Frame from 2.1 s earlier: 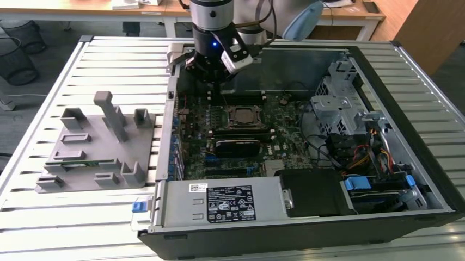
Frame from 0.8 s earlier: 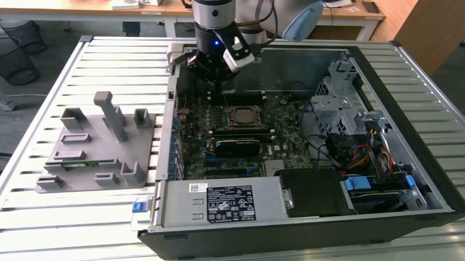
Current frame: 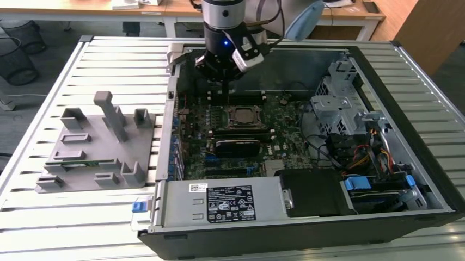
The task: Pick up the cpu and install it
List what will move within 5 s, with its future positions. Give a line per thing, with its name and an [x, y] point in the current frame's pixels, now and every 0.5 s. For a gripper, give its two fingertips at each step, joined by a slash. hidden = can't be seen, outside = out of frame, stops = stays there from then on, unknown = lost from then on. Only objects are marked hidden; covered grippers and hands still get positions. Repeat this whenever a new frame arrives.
metal CPU socket lever: [230, 98] [234, 99] [238, 101] stops
gripper: [225, 94]/[225, 94] [231, 94]/[231, 94] [237, 94]/[237, 94] [239, 94]/[239, 94] [239, 93]/[239, 93] [240, 94]/[239, 94] [243, 96]/[243, 96] stops

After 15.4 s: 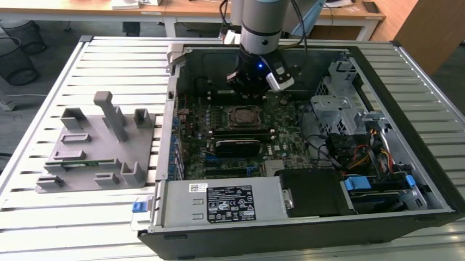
gripper: [248, 105]/[248, 105] [248, 105]/[248, 105] [248, 106]/[248, 106] [248, 107]/[248, 107] [249, 107]/[249, 107] [249, 105]/[249, 105] [249, 102]/[249, 102] [250, 99]/[250, 99] stops

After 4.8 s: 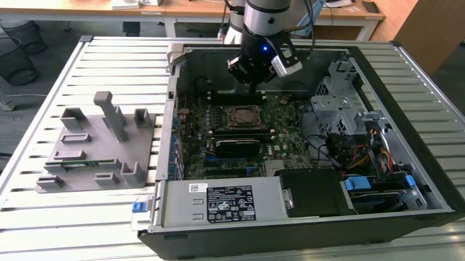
gripper: [251, 95]/[250, 95] [251, 98]/[251, 98] [252, 101]/[252, 101] [252, 105]/[252, 105] [251, 107]/[251, 107] [251, 109]/[251, 109] [251, 111]/[251, 111] [251, 113]/[251, 113] [249, 114]/[249, 114] [247, 116]/[247, 116] [246, 119]/[246, 119]

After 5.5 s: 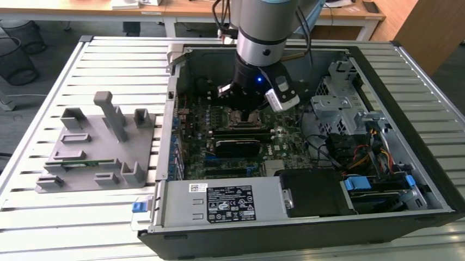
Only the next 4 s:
gripper: [243, 121]/[243, 121] [241, 121]/[241, 121] [240, 124]/[240, 124] [240, 126]/[239, 126] [239, 128]/[239, 128] stops

